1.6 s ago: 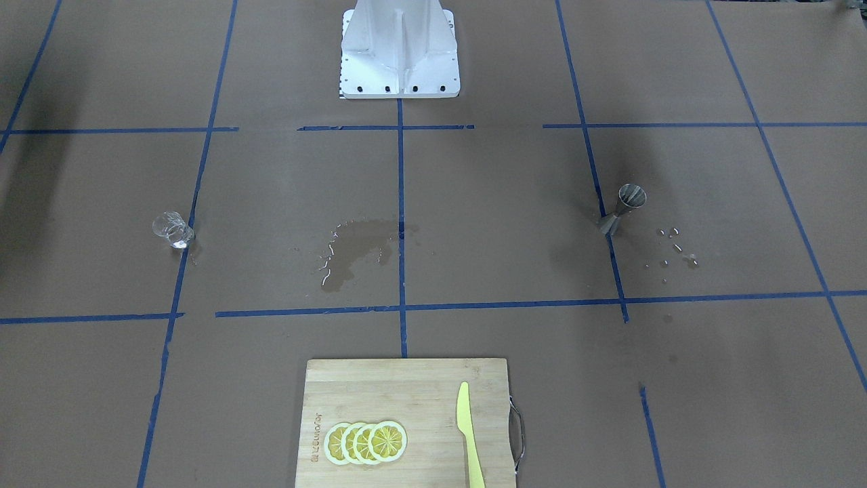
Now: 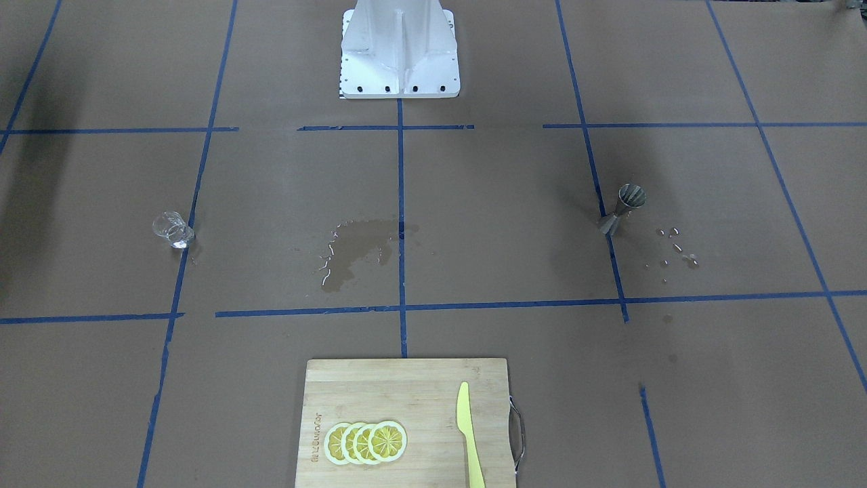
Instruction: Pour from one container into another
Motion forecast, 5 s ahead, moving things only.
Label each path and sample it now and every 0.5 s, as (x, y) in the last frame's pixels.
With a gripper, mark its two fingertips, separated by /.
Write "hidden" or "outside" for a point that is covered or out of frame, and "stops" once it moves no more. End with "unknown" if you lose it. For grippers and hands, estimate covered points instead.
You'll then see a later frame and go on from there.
robot's left gripper: outside (809, 212)/(759, 192) (658, 194)/(609, 180) (614, 161)/(567, 153) (620, 141)/(573, 138) (620, 138)/(573, 135) (628, 150)/(584, 149) (633, 158)/(589, 158) (637, 167)/(593, 167) (653, 182)/(609, 186) (647, 195)/(603, 199)

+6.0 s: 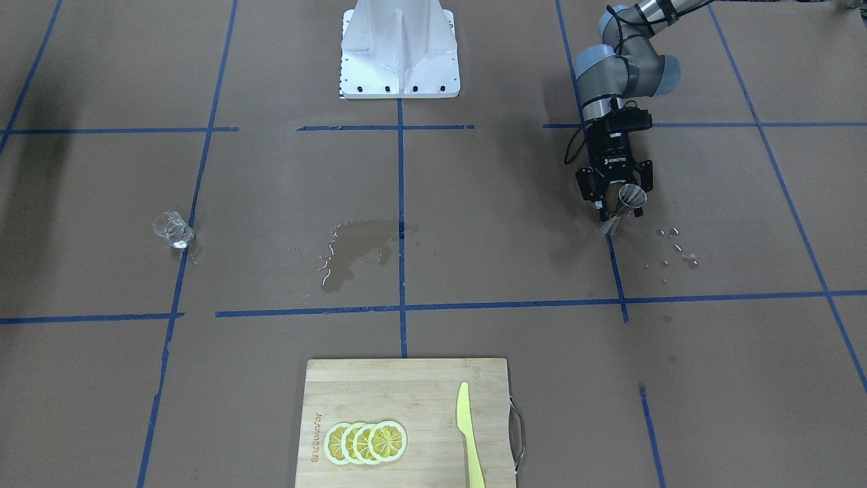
steel jigger: (622, 209) (609, 204) (597, 199) (584, 194) (575, 196) (564, 197) (549, 195) (536, 194) stops
robot's left gripper: (641, 216)/(605, 221) (629, 222)/(616, 224) (620, 219)/(609, 218) (588, 211)/(577, 209) (570, 214)/(559, 212) (575, 216)/(563, 215) (551, 214)/(539, 212) (537, 213)/(525, 210) stops
robot's right gripper: outside outside outside outside (43, 203)/outside (122, 195)/(73, 209) (174, 183)/(123, 194) (196, 195)/(146, 202) (204, 209)/(154, 215) (202, 219)/(153, 223) (197, 233)/(148, 236)

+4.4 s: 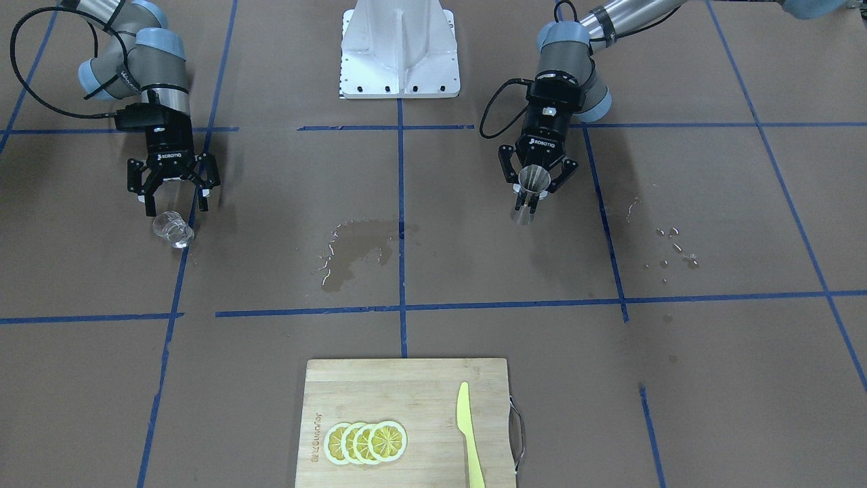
clear glass cup: (173, 230) (173, 230) (174, 230) (174, 230) (175, 230) (203, 191) (230, 161) (260, 151) (289, 141) (317, 132) (332, 130)
steel jigger: (530, 194) (530, 194) (529, 193) (523, 192) (515, 190) (433, 172) (377, 163) stops
robot's left gripper: (531, 213)/(519, 210) (532, 213)/(521, 210) (533, 213)/(521, 210) (532, 212)/(520, 209) (493, 203)/(481, 200) (406, 182)/(398, 175) (372, 180)/(365, 173) stops
robot's right gripper: (201, 216)/(153, 220) (198, 232)/(149, 235) (199, 238)/(151, 240) (189, 244)/(161, 245) (196, 243)/(168, 245) (219, 204)/(187, 210) (252, 172)/(218, 181) (295, 160)/(262, 166) (325, 150)/(293, 154) (334, 147)/(304, 148) (344, 146)/(316, 145)

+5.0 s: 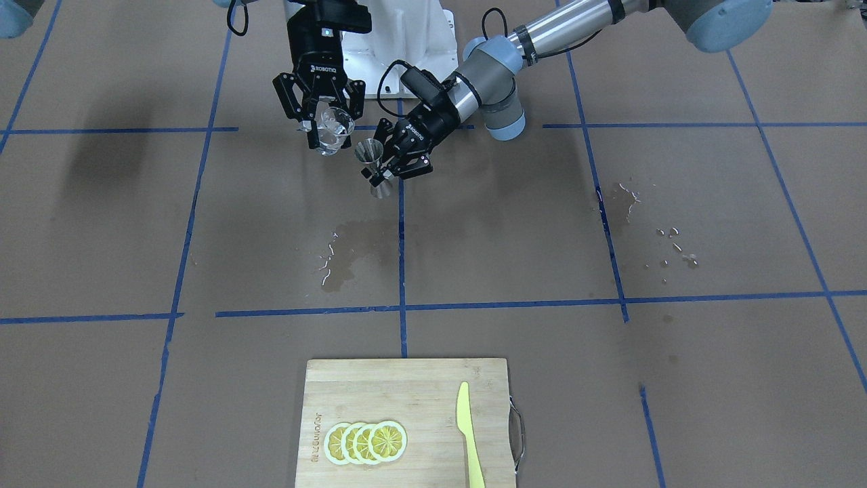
clear glass cup: (332, 130) (335, 129) (339, 129) (342, 127) (344, 126) stops
robot's right gripper: (344, 146)/(316, 146) (342, 149)/(317, 146) (341, 147)/(320, 143) (337, 147)/(319, 142) (342, 143)/(326, 138) (343, 141)/(329, 136) stops

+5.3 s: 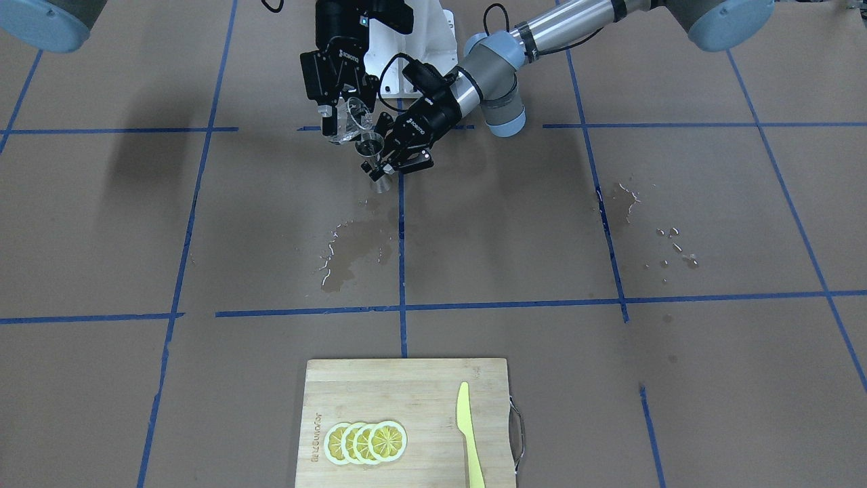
clear glass cup: (349, 122) (311, 118) (262, 135) (210, 154) (173, 168) stops
steel jigger: (375, 161) (405, 162) (483, 169) (569, 177) (635, 183) (651, 182) stops
robot's left gripper: (372, 178)/(365, 171) (411, 182)/(403, 175) (498, 194)/(488, 188) (605, 199)/(594, 195) (676, 203)/(663, 201) (655, 197)/(644, 194) (652, 196)/(642, 194) (649, 196)/(639, 193) (647, 195)/(637, 193) (653, 195)/(636, 191) (661, 192)/(630, 183)
robot's right gripper: (352, 136)/(326, 132) (314, 137)/(281, 135) (243, 159)/(211, 161) (196, 184)/(164, 186) stops

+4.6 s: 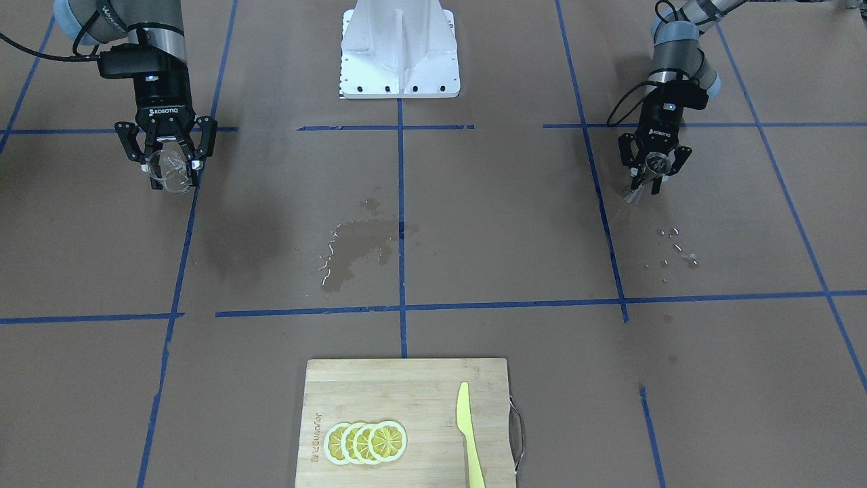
clear glass cup: (173, 168) (173, 166) (173, 163) (172, 165) (167, 169) (161, 175) (149, 195) (139, 209) (142, 212) (153, 211) (164, 210)
robot's left gripper: (654, 195)/(635, 190) (663, 190)/(629, 181) (668, 166)/(628, 148) (699, 151)/(660, 131) (760, 214)/(708, 198) (846, 285)/(778, 265) (849, 250)/(794, 236) (849, 230)/(796, 214) (850, 227)/(797, 210) stops
robot's right gripper: (190, 186)/(158, 189) (190, 183)/(159, 186) (191, 180)/(159, 183) (189, 182)/(157, 185) (187, 187)/(155, 190) (180, 193)/(148, 195) (169, 210)/(139, 213) (150, 227)/(123, 231) (162, 228)/(135, 231) (183, 221)/(157, 225) (186, 221)/(154, 226)

